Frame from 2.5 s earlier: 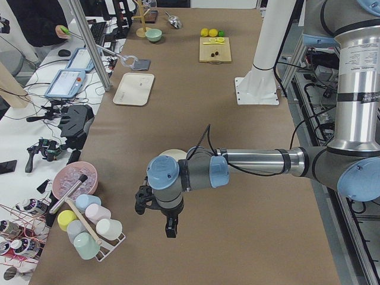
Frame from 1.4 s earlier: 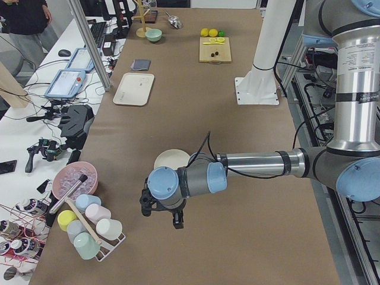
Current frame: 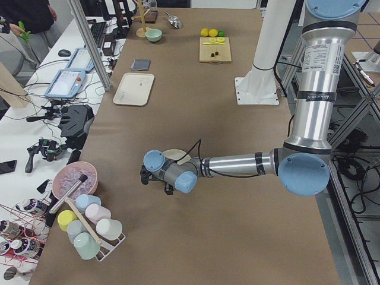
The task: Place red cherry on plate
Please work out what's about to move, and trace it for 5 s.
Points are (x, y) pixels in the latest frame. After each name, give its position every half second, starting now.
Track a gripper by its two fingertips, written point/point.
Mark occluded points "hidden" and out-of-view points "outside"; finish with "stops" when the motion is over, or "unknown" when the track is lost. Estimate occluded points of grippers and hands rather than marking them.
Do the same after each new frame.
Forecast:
round cream plate: (173, 162) (174, 162) (175, 161) (176, 156) (179, 131) (183, 104) (188, 95) (193, 86) (195, 85) (195, 88) (196, 90)
robot's left gripper: (173, 190)/(172, 173) (174, 191)/(174, 175) (175, 188)/(175, 180) (176, 181)/(176, 180) (176, 155)/(176, 154) (185, 123)/(185, 122) (195, 104)/(195, 104) (202, 96)/(202, 96) (208, 92)/(208, 91) (215, 96)/(214, 96) (205, 100)/(205, 99)

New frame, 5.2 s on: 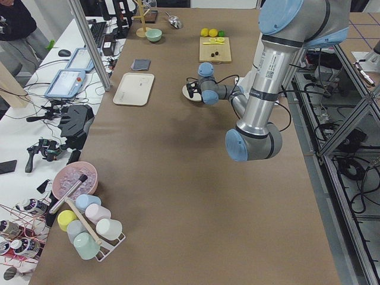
robot's left gripper: (203, 102)/(203, 101) (200, 103)/(200, 102) (198, 107)/(194, 97) (190, 123)/(185, 110) (195, 164)/(192, 146) (191, 200)/(192, 180) (180, 199)/(182, 179) (176, 194)/(178, 174) (178, 194)/(179, 175) (179, 197)/(180, 177) (179, 198)/(180, 178)
robot's right gripper: outside outside outside outside outside outside (184, 4)/outside (190, 23)/(191, 16) (207, 36)/(208, 29) (217, 48)/(217, 41) (219, 55)/(219, 47)

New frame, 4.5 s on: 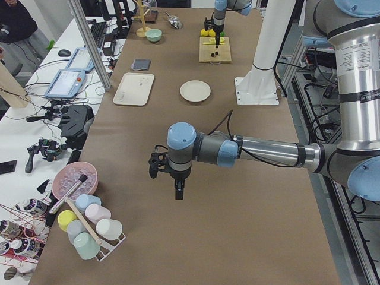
pair of dark red cherries: (215, 54) (215, 54) (215, 54) (215, 54) (214, 54) (214, 54) (213, 53) (212, 51) (211, 48) (210, 46) (210, 45)
robot's right gripper: (217, 48)/(217, 41) (219, 55)/(219, 47) (220, 56)/(219, 50) (219, 56)/(219, 53) (216, 55)/(216, 51) (213, 53)/(213, 49) (212, 52)/(211, 49) (211, 50)/(211, 50) (212, 48)/(212, 48) (208, 43)/(208, 42) (207, 42)/(207, 41)

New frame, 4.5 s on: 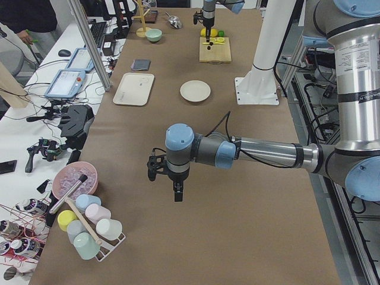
pair of dark red cherries: (210, 46) (210, 45) (211, 43) (208, 50) (202, 66) (196, 78) (191, 87) (194, 91) (198, 93) stops
robot's left gripper: (178, 199)/(178, 179) (177, 200)/(176, 180) (171, 200)/(171, 181) (170, 179)/(171, 161) (171, 167)/(173, 149) (170, 171)/(172, 154) (168, 174)/(170, 156) (165, 178)/(168, 160) (166, 180)/(168, 161) (166, 181)/(168, 162) (163, 188)/(166, 169)
robot's right gripper: (208, 43)/(208, 43) (207, 42)/(207, 41) (206, 35)/(207, 35) (208, 46)/(208, 46) (199, 64)/(199, 64) (195, 73)/(195, 73) (188, 84)/(188, 84) (190, 86)/(190, 86) (194, 88)/(194, 87) (198, 83)/(198, 76) (197, 56)/(196, 48)

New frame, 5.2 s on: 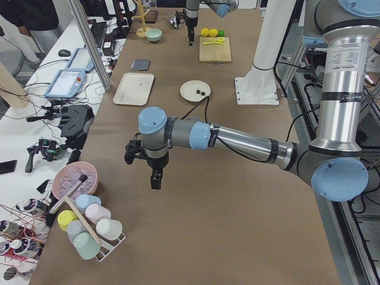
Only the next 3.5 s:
robot's left gripper: (159, 187)/(163, 168) (154, 181)/(159, 161) (156, 195)/(162, 175) (162, 215)/(167, 194) (172, 219)/(175, 197) (177, 220)/(180, 198) (173, 223)/(176, 201) (164, 217)/(169, 196)
robot's right gripper: (191, 46)/(189, 38) (178, 24)/(178, 18) (181, 13)/(181, 8) (190, 9)/(189, 4) (192, 9)/(190, 5) (193, 7)/(192, 3) stops

